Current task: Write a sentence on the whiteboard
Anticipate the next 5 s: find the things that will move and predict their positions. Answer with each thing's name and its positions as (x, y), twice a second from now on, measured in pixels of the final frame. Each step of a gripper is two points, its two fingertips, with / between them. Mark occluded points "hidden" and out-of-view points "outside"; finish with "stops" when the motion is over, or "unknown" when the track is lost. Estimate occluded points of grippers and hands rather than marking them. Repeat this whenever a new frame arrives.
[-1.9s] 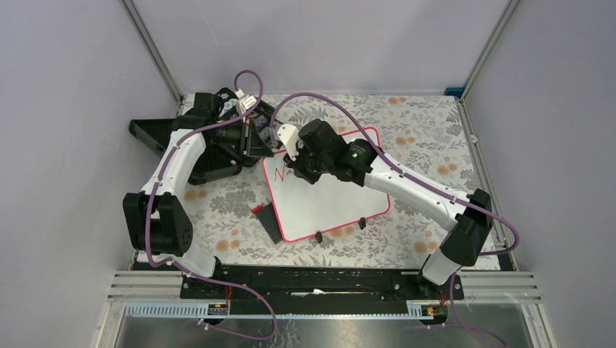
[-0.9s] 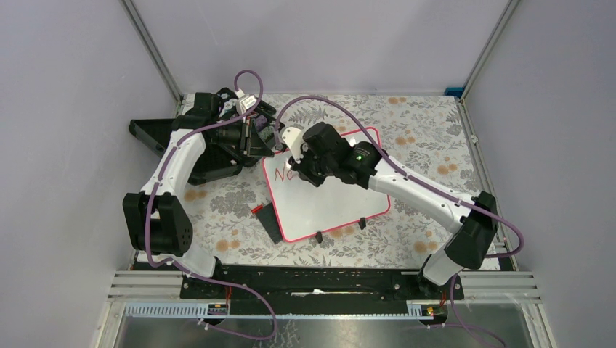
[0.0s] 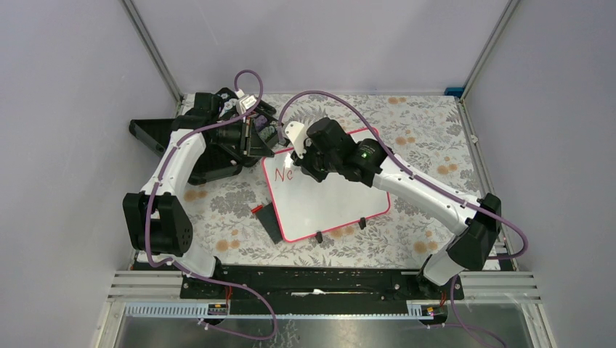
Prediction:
red marker pen: (299, 166) (299, 166) (300, 169) (303, 165) (305, 165) (307, 165) (311, 164) (320, 162) stops
robot's right gripper: (304, 170)/(305, 168) (304, 170)/(305, 169) (306, 173)/(307, 172) (308, 168)/(308, 167) (309, 170)/(310, 169) (311, 173)/(312, 172) (312, 167)/(312, 165) (319, 160)/(320, 159) (325, 162)/(326, 161) stops

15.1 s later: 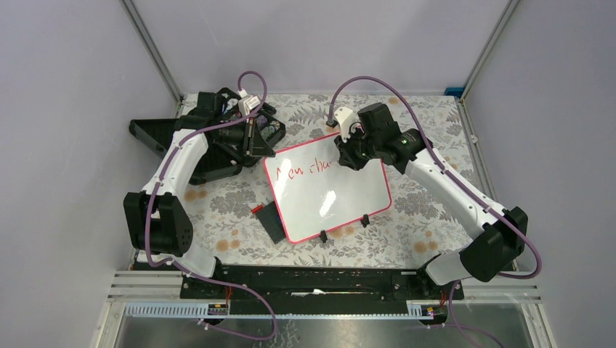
red marker pen: (342, 158) (342, 156) (343, 158) (344, 159) (344, 156) (346, 155) (346, 156) (350, 156) (355, 152) (353, 150) (350, 151)
robot's right gripper: (341, 161)/(342, 160) (342, 160)/(343, 159) (344, 165)/(345, 164) (344, 163)/(344, 162) (345, 159)/(345, 158) (346, 158)/(346, 157) (346, 160)/(347, 159) (349, 161)/(350, 160) (355, 155)/(356, 154) (352, 153)/(353, 153) (349, 154)/(350, 153)

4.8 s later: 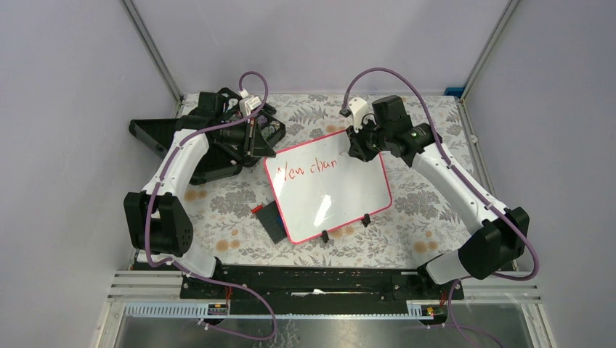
red marker pen: (351, 149) (348, 155) (350, 156) (353, 155) (356, 153) (358, 152) (359, 150) (358, 149) (357, 150) (358, 151) (365, 149)
robot's right gripper: (350, 153)/(351, 152) (347, 158)/(348, 158) (350, 160)/(350, 159) (353, 157)/(354, 157) (355, 156)/(355, 155) (358, 155)/(359, 154) (360, 153)/(361, 152) (358, 151)/(359, 150) (355, 153)/(356, 152) (357, 157)/(358, 156) (365, 154)/(366, 153)

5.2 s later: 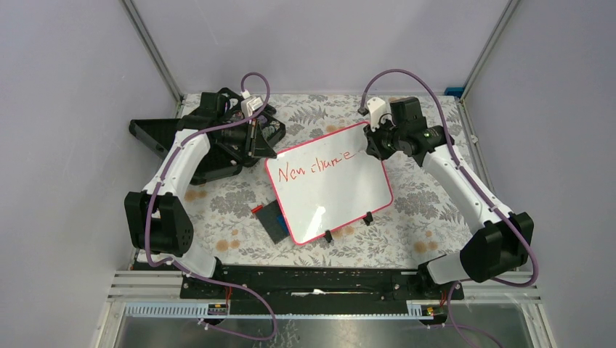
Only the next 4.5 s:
red marker pen: (369, 148) (368, 144) (366, 144) (366, 145) (365, 147) (366, 149) (366, 153) (355, 164) (337, 183) (325, 198)
robot's left gripper: (277, 155)/(277, 155) (277, 155)/(277, 155) (277, 155)/(277, 155) (277, 155)/(277, 155) (277, 155)/(277, 155) (277, 155)/(278, 156) (277, 155)/(278, 156) (277, 155)/(278, 156) (279, 164)/(282, 165) (279, 168)/(281, 170)
robot's right gripper: (369, 151)/(370, 150) (367, 148)/(368, 147) (365, 147)/(366, 147) (365, 148)/(366, 147) (364, 150)/(365, 149) (368, 152)/(369, 151) (368, 158)/(368, 157) (357, 164)/(357, 163) (336, 189)/(337, 189) (324, 198)/(324, 197)

